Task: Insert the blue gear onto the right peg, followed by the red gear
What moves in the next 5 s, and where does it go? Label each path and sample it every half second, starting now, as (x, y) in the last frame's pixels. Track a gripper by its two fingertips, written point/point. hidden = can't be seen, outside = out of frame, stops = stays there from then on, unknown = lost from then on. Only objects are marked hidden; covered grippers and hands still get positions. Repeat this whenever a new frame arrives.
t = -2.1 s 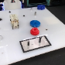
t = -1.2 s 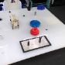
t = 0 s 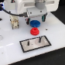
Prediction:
blue gear: (35, 24) (35, 24) (36, 23) (37, 22) (40, 20) (42, 22) (44, 29) (44, 35) (44, 37) (42, 35) (42, 36)
robot gripper: (28, 24)/(43, 21) (29, 27)/(42, 24) (31, 26)/(42, 24) (32, 25)/(43, 23) (34, 23)/(46, 21) (36, 26)/(49, 23) (37, 33)/(51, 30) (37, 40)/(52, 37) (37, 41)/(51, 38) (35, 39)/(50, 36) (35, 40)/(49, 37)

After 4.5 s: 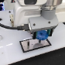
blue gear: (42, 35) (42, 36) (41, 37) (41, 38) (41, 40) (40, 41) stops
robot gripper: (35, 39)/(50, 36) (35, 40)/(49, 37) (34, 41)/(49, 38) (34, 42)/(49, 39) (34, 44)/(48, 41) (34, 44)/(49, 42) (33, 43)/(52, 39) (31, 35)/(50, 32) (28, 32)/(46, 29) (27, 34)/(44, 31) (27, 34)/(44, 32)

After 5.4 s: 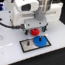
red gear: (35, 31) (35, 31) (35, 31) (36, 31) (39, 27) (42, 26) (43, 30) (45, 35) (44, 37) (44, 35) (43, 35)
robot gripper: (27, 35)/(44, 32) (27, 35)/(44, 32) (28, 35)/(43, 32) (32, 34)/(41, 32) (34, 30)/(44, 28) (37, 29)/(47, 27) (38, 34)/(49, 32) (39, 39)/(50, 36) (39, 40)/(49, 38) (38, 39)/(49, 37) (38, 38)/(49, 36)

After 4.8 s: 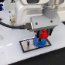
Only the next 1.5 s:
red gear: (44, 34) (43, 36) (42, 38) (41, 40)
robot gripper: (38, 38)/(49, 35) (37, 39)/(48, 37) (36, 41)/(47, 39) (35, 43)/(46, 41)

